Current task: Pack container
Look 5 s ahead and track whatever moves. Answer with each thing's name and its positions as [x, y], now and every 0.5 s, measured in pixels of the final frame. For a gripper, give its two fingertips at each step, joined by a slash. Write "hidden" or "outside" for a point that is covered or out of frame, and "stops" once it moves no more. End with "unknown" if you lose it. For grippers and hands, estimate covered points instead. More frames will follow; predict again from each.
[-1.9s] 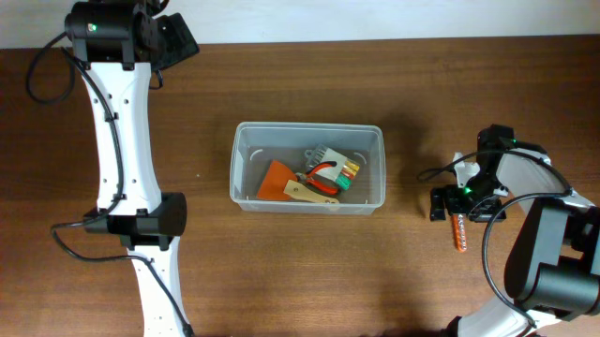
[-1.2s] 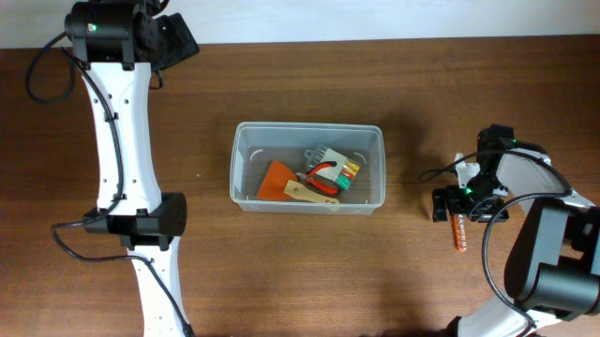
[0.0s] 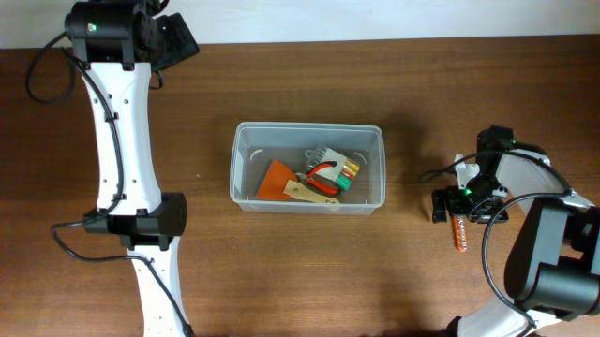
robot's right gripper: [435, 222]/[476, 222] [435, 221]/[476, 222] [435, 222]/[476, 223] [434, 224]/[475, 225] [435, 227]/[476, 228] [436, 227]/[477, 228] [436, 227]/[478, 228] [437, 227]/[479, 227] [441, 226]/[475, 227] [449, 226]/[467, 226] [453, 225]/[462, 225]

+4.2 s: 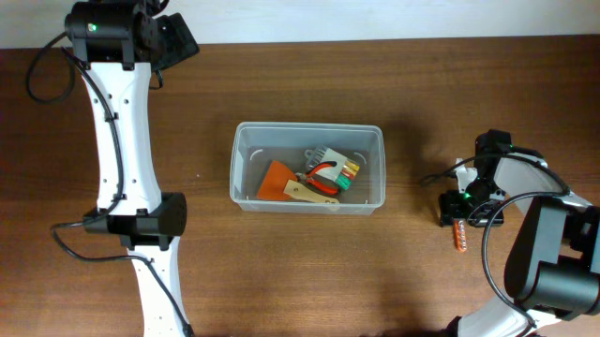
orange socket rail: [458, 223] [458, 223] [458, 223] [466, 203] [460, 149] [377, 132] [345, 138] [336, 149] [336, 163] [336, 173] [334, 181]
robot's right gripper: [443, 226]/[473, 226] [451, 226]/[464, 226] [454, 225]/[461, 225] [462, 208]/[464, 208] [467, 149]/[470, 148] [369, 127]/[371, 125] [344, 137]/[345, 134] [334, 149]/[336, 145] [338, 172]/[340, 168] [335, 171]/[338, 165] [327, 180]/[338, 158]

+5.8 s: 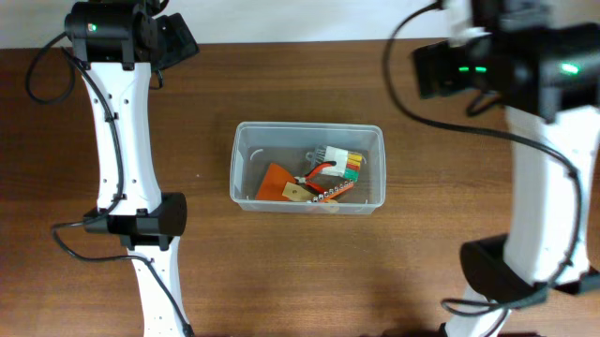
robot's right gripper: [432, 69]/[497, 54] [516, 121]/outside [520, 191]/[595, 211] [513, 206]/[583, 224] [510, 208]/[580, 226] [547, 259]/outside [507, 204]/[569, 221] [473, 191]/[527, 203] [457, 198]/[508, 209] [447, 198]/[495, 207] [441, 201]/[488, 210]

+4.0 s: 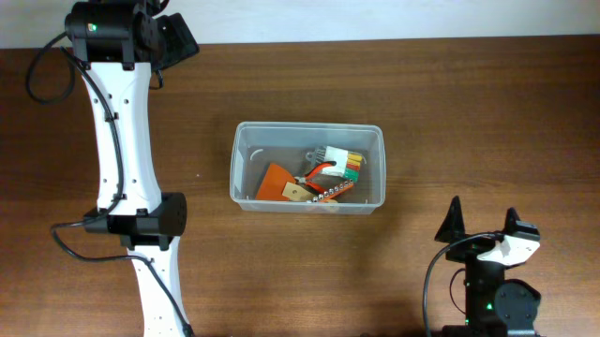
robot's left gripper: [134, 70]/[182, 46] [134, 70]/[182, 46] [134, 70]/[182, 46] [134, 70]/[182, 46] [134, 70]/[182, 46] [135, 69]/[182, 46] [147, 53]/[203, 32] [109, 34]/[174, 1] [85, 162]/[146, 131] [91, 210]/[149, 186] [127, 187]/[191, 191]
robot's right gripper: [457, 198]/[508, 209] [447, 198]/[495, 207] [441, 201]/[488, 210] stops

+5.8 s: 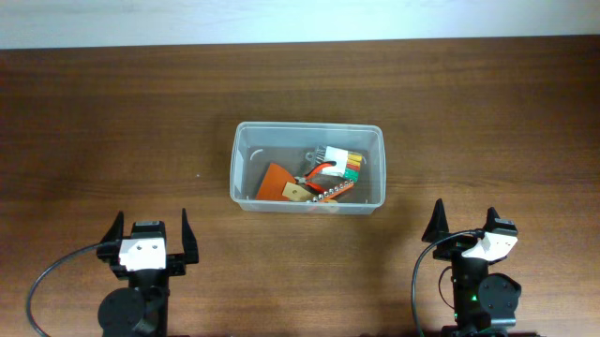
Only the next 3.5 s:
robot's left gripper: [124, 213]/[182, 211] [139, 217]/[193, 216] stops

